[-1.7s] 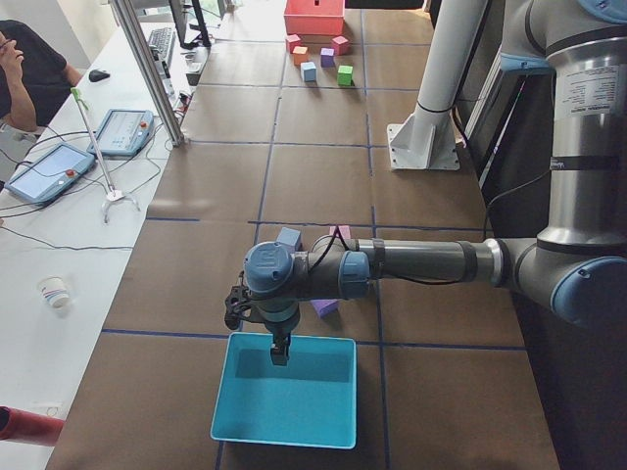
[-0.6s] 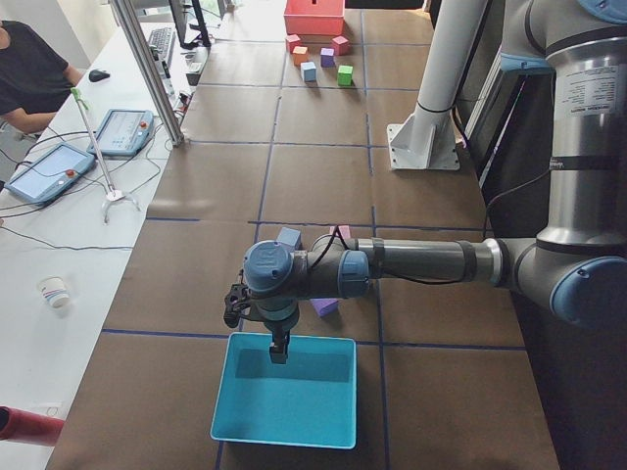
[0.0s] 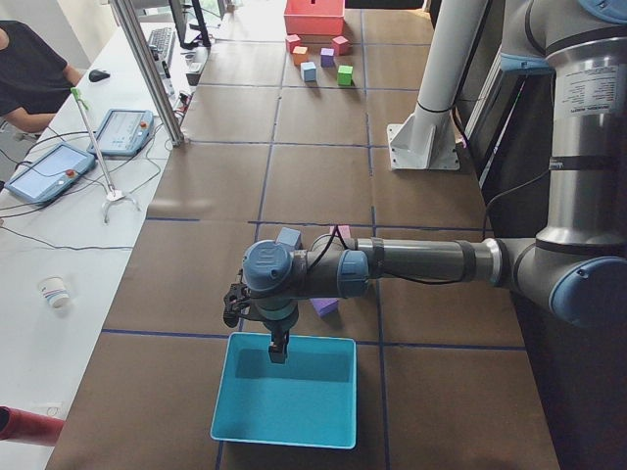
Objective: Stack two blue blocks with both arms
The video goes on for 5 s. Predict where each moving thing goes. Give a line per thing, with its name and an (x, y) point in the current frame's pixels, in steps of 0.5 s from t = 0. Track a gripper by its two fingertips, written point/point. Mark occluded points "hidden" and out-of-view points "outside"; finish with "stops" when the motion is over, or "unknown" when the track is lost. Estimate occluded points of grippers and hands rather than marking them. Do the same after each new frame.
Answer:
robot's right gripper: (312, 4)/outside (302, 1)/outside (294, 6)/outside (297, 27)/(295, 20) (299, 46)/(298, 38) (304, 65)/(303, 56) (306, 72)/(305, 62) (308, 74)/(306, 65) (308, 75)/(306, 68) (303, 69)/(302, 64) (296, 74)/(295, 68)

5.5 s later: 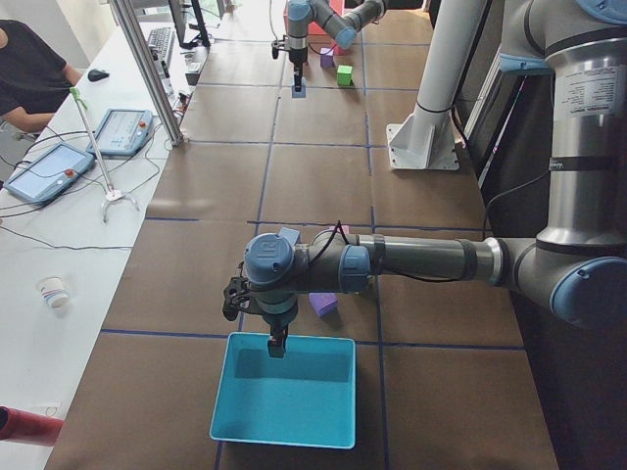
light blue block: (299, 88) (294, 126) (293, 133) (294, 137) stops
robot's left gripper: (283, 352)/(289, 315) (284, 353)/(289, 317) (284, 353)/(289, 316) (283, 352)/(289, 315) (283, 351)/(289, 314) (283, 351)/(289, 314) (275, 336)/(284, 300) (277, 264)/(287, 235) (292, 221)/(303, 197) (279, 235)/(291, 214) (282, 243)/(292, 222)
robot's right gripper: (294, 115)/(296, 107) (291, 134)/(293, 125) (291, 139)/(294, 131) (292, 142)/(294, 133) (291, 143)/(295, 131) (285, 131)/(290, 117) (286, 85)/(292, 73) (283, 46)/(288, 36) (286, 25)/(286, 15) (289, 14)/(288, 4) (290, 11)/(288, 2)

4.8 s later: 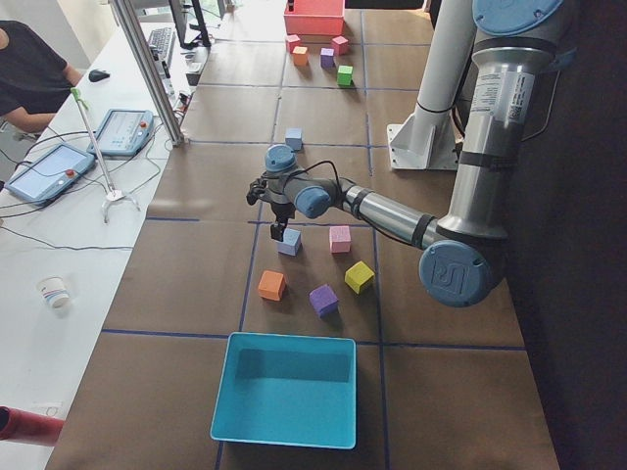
light blue block: (289, 242) (289, 242) (290, 241) (289, 229) (288, 204) (288, 177) (290, 147) (292, 120) (290, 122) stops
robot's left gripper: (281, 241)/(291, 220) (285, 247)/(295, 226) (288, 250)/(298, 230) (290, 244)/(296, 231) (288, 208)/(293, 196) (287, 154)/(290, 144) (291, 123)/(292, 114) (294, 124)/(295, 116) (292, 126)/(293, 118) (292, 129)/(292, 120) (292, 132)/(293, 123)
robot's right gripper: (290, 11)/(289, 2) (290, 11)/(288, 2) (289, 11)/(288, 2) (289, 10)/(288, 1) (289, 6)/outside outside outside stops

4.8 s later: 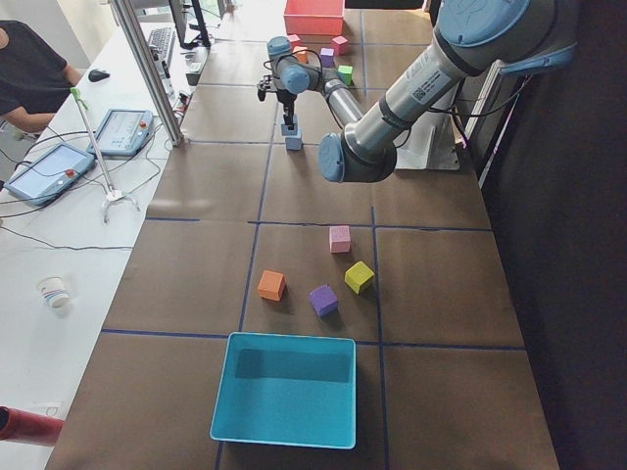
robot's left gripper: (292, 131)/(293, 123) (292, 131)/(293, 123) (292, 130)/(293, 122) (292, 131)/(294, 116) (293, 125)/(295, 110) (291, 131)/(295, 114) (277, 170)/(285, 151) (264, 223)/(275, 200) (249, 299)/(263, 269) (266, 341)/(277, 306) (279, 353)/(287, 318)
robot's right gripper: outside outside outside outside outside outside (312, 2)/outside stops

